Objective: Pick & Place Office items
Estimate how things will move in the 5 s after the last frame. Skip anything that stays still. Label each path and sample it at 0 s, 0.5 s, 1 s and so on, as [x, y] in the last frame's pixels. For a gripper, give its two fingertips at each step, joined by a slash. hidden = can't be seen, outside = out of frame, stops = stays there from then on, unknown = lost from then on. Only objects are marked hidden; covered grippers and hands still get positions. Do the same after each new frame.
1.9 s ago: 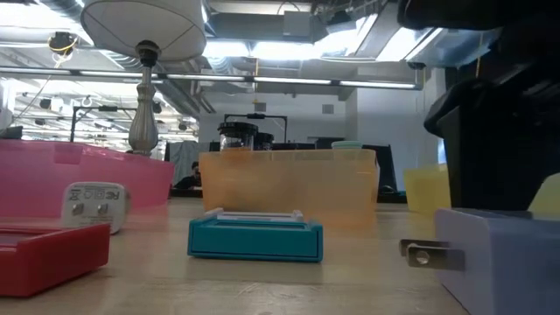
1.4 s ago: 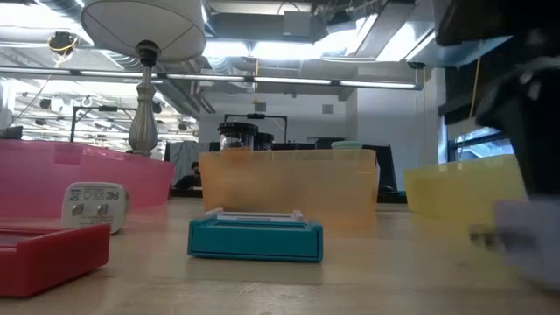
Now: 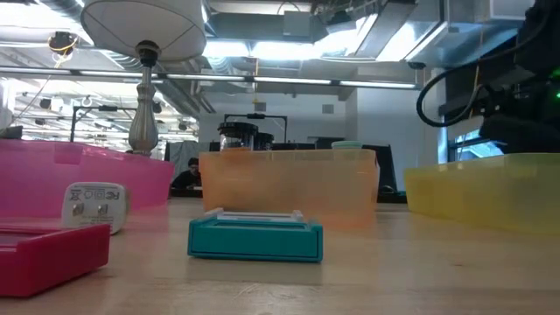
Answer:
robot's left gripper: outside outside outside outside outside [132, 84]/[41, 56] [141, 162]/[31, 160] [158, 197]/[61, 212] [123, 201]/[79, 205] [149, 185]/[72, 190] [99, 190]/[28, 194]
robot's right gripper: [513, 204]/[536, 205] [506, 211]/[531, 212] [498, 199]/[524, 200] [491, 143]/[519, 149] [430, 71]/[461, 92] [426, 64]/[459, 88] [425, 63]/[458, 87] [423, 62]/[457, 87] [424, 62]/[457, 87] [424, 62]/[457, 87] [420, 60]/[453, 85]

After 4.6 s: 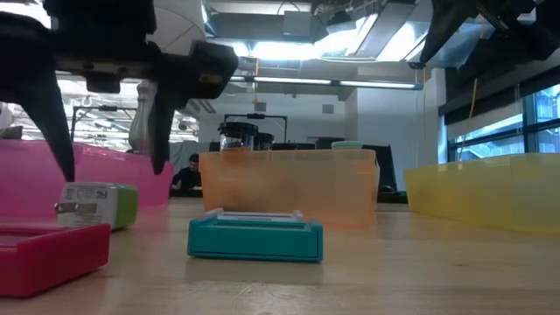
green and white wall charger: [98, 207] [82, 207] [72, 207] [72, 207] hidden hidden hidden hidden hidden hidden hidden
robot's left gripper: [154, 173]/[73, 179] [98, 191]/[29, 194] [90, 193]/[31, 194] [105, 213]/[49, 213] [165, 169]/[127, 173] outside outside outside outside outside outside
robot's right gripper: [424, 62]/[457, 87] [417, 59]/[450, 84] [415, 57]/[448, 83] [415, 56]/[448, 83] [415, 56]/[448, 83] outside/[399, 42] outside outside outside outside outside

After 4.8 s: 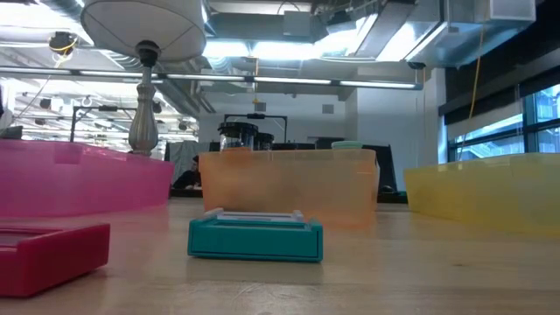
robot's right gripper: outside outside outside outside [537, 115]/[535, 121] outside [556, 182]/[540, 175] [552, 204]/[531, 195] outside/[537, 193] [514, 146]/[497, 138] [433, 92]/[432, 92]

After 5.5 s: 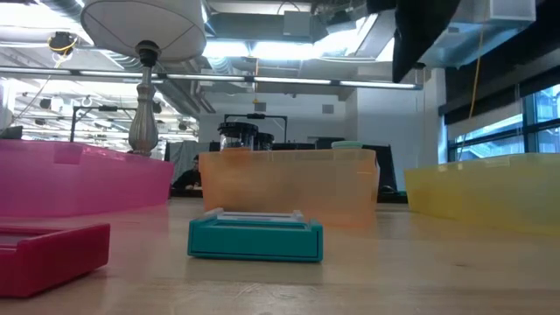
robot's right gripper: [396, 81]/[396, 82] [389, 78]/[390, 81] [388, 76]/[390, 81] [367, 65]/[373, 75] outside outside outside outside outside outside outside/[428, 18]

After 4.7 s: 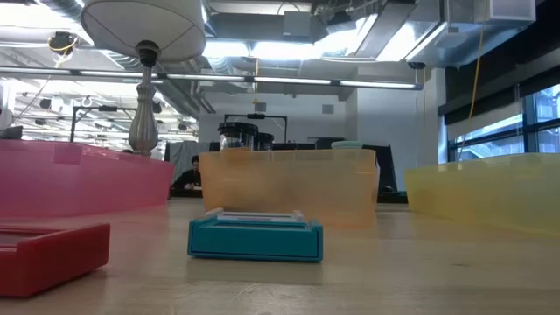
robot's left gripper: outside outside outside outside outside outside outside [138, 14]/outside outside outside outside
robot's right gripper: outside [470, 54]/[466, 66] [511, 169]/[514, 174] [491, 187]/[499, 191] [476, 184]/[490, 189] [459, 178]/[477, 186] [458, 160]/[479, 173] [411, 61]/[424, 86] [398, 20]/[403, 50] [395, 24]/[400, 53] [396, 24]/[399, 53]

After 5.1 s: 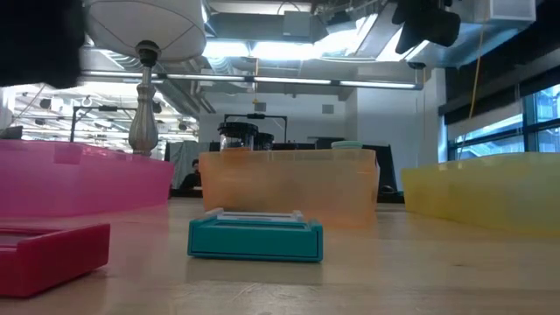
flat red plastic case: [42, 259] [42, 259] [40, 260] [49, 201] [120, 80] [96, 80] hidden hidden hidden hidden hidden
robot's left gripper: [62, 83]/outside [80, 166]/outside [64, 271]/outside [73, 217]/outside [162, 58]/[166, 45] [99, 93]/[113, 95] [83, 176]/[98, 179] [84, 199]/[101, 200] [80, 200]/[101, 203] [102, 157]/[118, 157] [170, 44]/[159, 6]
robot's right gripper: [396, 24]/[399, 53] [396, 24]/[399, 53] [396, 24]/[399, 53] [395, 25]/[398, 53] [390, 25]/[397, 53] [383, 28]/[393, 54] stops

